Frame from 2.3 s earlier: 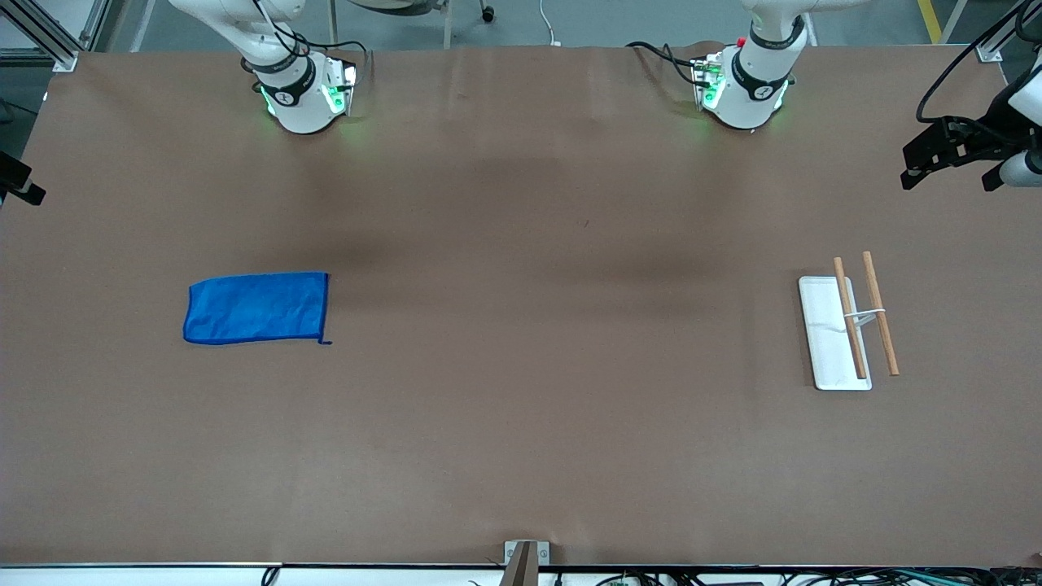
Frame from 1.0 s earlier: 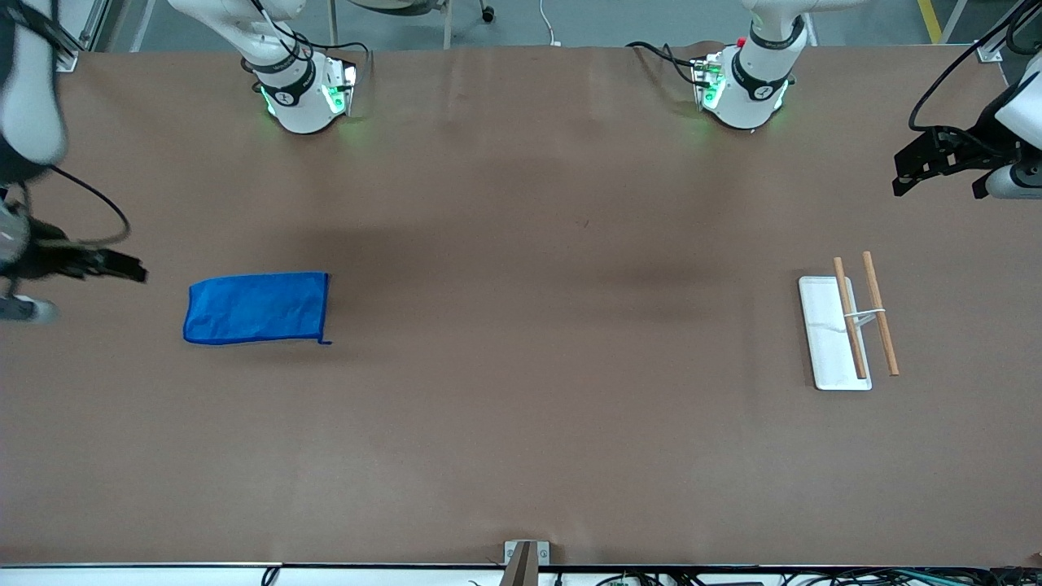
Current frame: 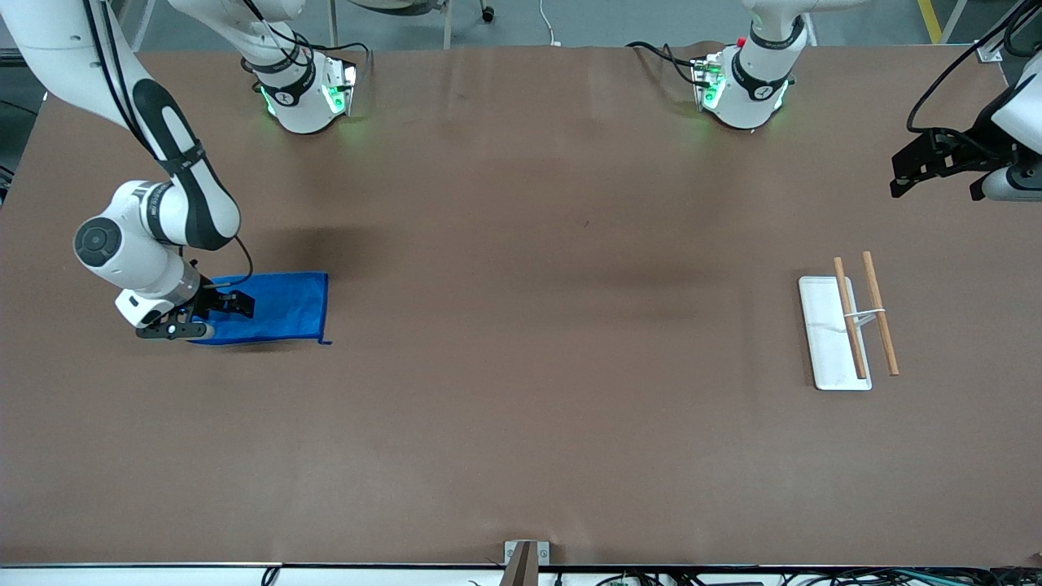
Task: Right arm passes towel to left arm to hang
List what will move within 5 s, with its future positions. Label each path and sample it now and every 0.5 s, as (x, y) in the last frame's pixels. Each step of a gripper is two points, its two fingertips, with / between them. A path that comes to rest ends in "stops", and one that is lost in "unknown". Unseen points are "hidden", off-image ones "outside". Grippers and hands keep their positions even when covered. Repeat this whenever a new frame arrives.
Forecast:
blue towel: (257, 308) (258, 308) (260, 309) (258, 305) (303, 297) (372, 287) (448, 265) (514, 239) (554, 226) (567, 224) (570, 226)
robot's left gripper: (896, 192)/(969, 195) (895, 192)/(969, 195) (896, 202)/(971, 206) (894, 205)/(969, 210) (853, 198)/(927, 208) (757, 196)/(813, 221) (671, 221)/(693, 253) (643, 231)/(628, 255) (620, 230)/(592, 246) (597, 226)/(573, 238) (595, 221)/(572, 233)
robot's right gripper: (206, 315)/(247, 314) (219, 314)/(256, 312) (235, 315)/(244, 314) (232, 305)/(236, 305) (236, 297)/(240, 297) (350, 289)/(352, 289) (438, 264)/(440, 263) (503, 239)/(504, 239) (547, 222)/(547, 221) (564, 214)/(564, 213) (564, 220)/(564, 219)

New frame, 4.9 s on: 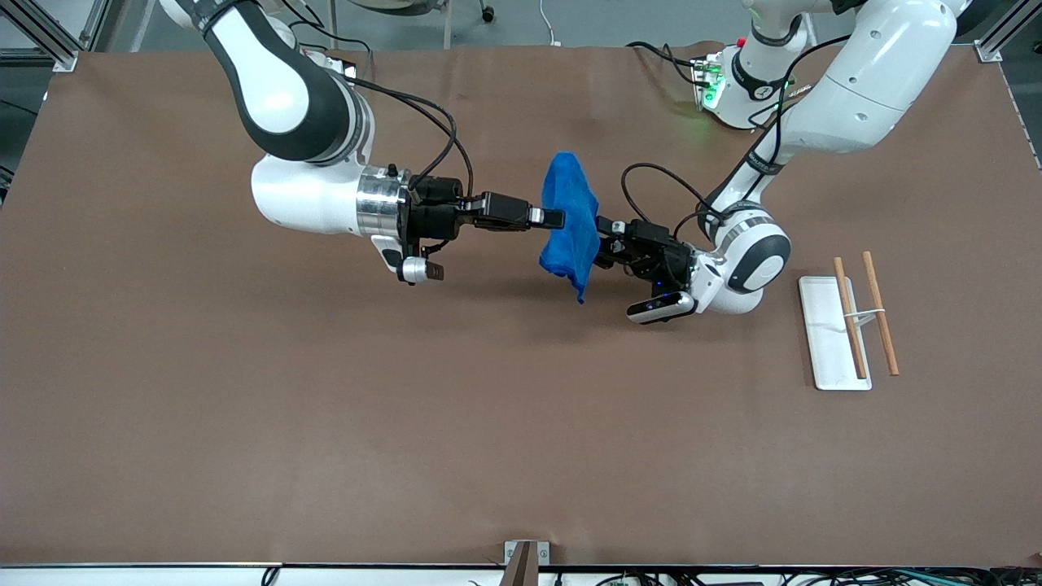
blue towel: (570, 225) (576, 233) (575, 258) (578, 291) (645, 301) (744, 299) (782, 286) (851, 286) (881, 304) stops
robot's left gripper: (596, 222)/(572, 233) (589, 229)/(584, 231) (612, 246)/(611, 247) (603, 263)/(602, 263) (669, 286)/(669, 286) (742, 288)/(743, 288) (814, 268)/(815, 268) (879, 270)/(880, 269) (923, 289)/(924, 288) (931, 287)/(933, 287) (940, 297)/(941, 296)
robot's right gripper: (564, 219)/(564, 218) (564, 223)/(564, 222) (557, 236)/(558, 233) (443, 297)/(459, 287) (288, 333)/(321, 325) (149, 313)/(198, 308) (58, 255)/(117, 255) outside/(31, 214) outside/(40, 216) outside/(42, 214) outside/(49, 214)

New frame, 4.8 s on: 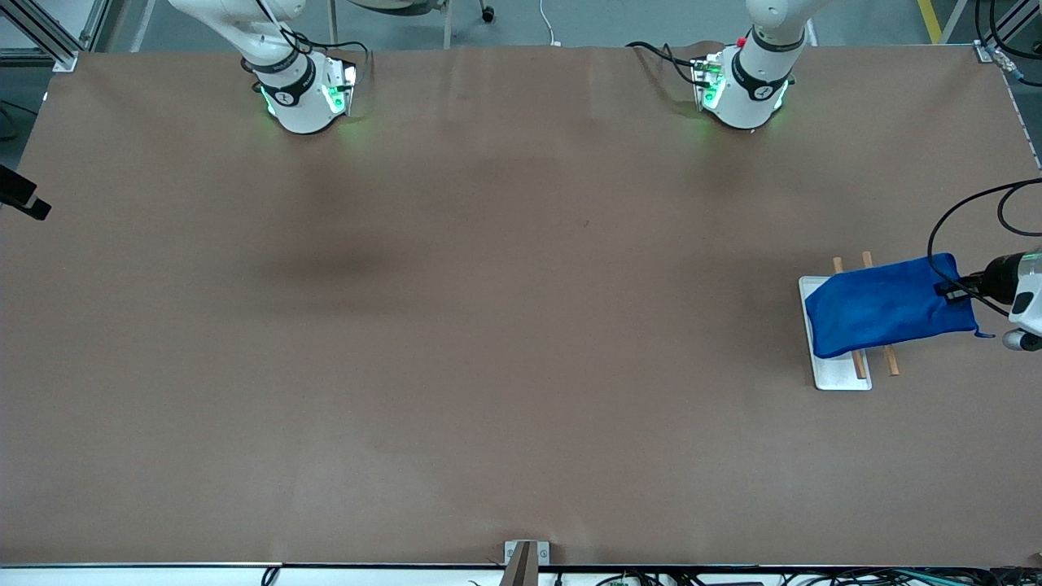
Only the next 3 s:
blue towel: (889, 304) (868, 311) (853, 313) stops
robot's left gripper: (938, 290)/(940, 290) (936, 301)/(941, 299) (948, 307)/(985, 295) (982, 286)/outside (981, 222)/outside (920, 197)/(996, 199) (899, 165)/(971, 169)

